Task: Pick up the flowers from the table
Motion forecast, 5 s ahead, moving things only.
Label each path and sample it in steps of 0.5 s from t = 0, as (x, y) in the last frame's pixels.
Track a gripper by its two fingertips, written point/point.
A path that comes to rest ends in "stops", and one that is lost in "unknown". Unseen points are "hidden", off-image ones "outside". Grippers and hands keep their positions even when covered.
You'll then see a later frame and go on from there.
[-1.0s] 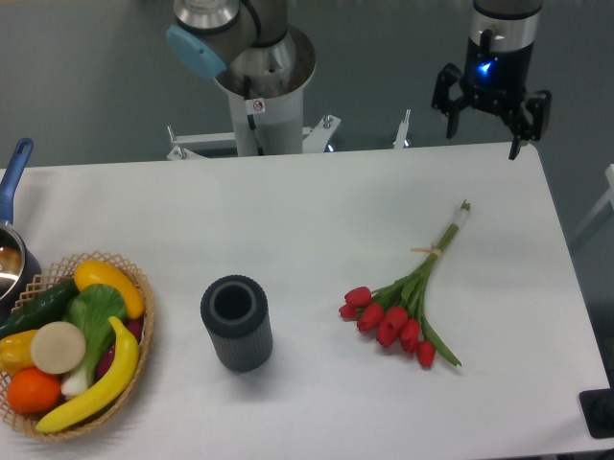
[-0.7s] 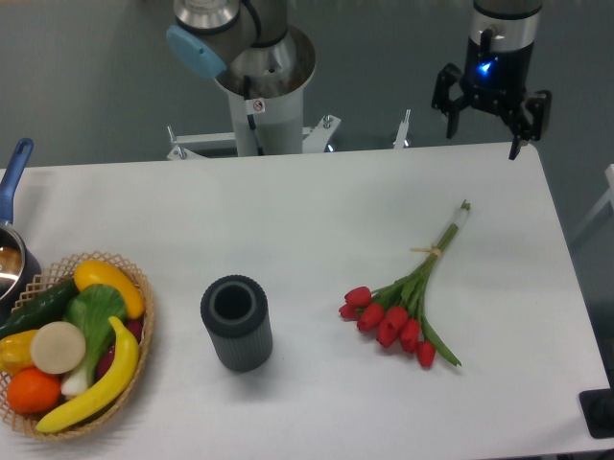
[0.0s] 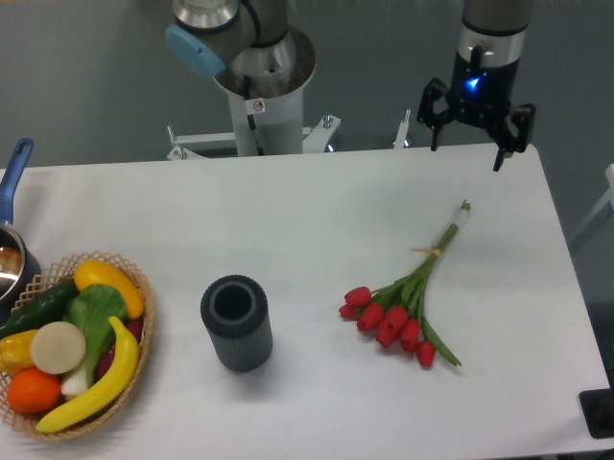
bunch of red tulips: (408, 293) (408, 293) (408, 293) (408, 293) (408, 293) (408, 293) (407, 292) (406, 292) (409, 294) (419, 297) (441, 285)
robot gripper: (434, 149)/(496, 171) (413, 178)/(473, 199) (396, 206)/(453, 228) (393, 229)/(446, 253) (390, 252)/(439, 278) (394, 260)/(441, 286) (399, 265)/(434, 285) (403, 271)/(427, 285) (411, 273)/(427, 282) (424, 268)/(438, 275) (439, 254)/(456, 261)

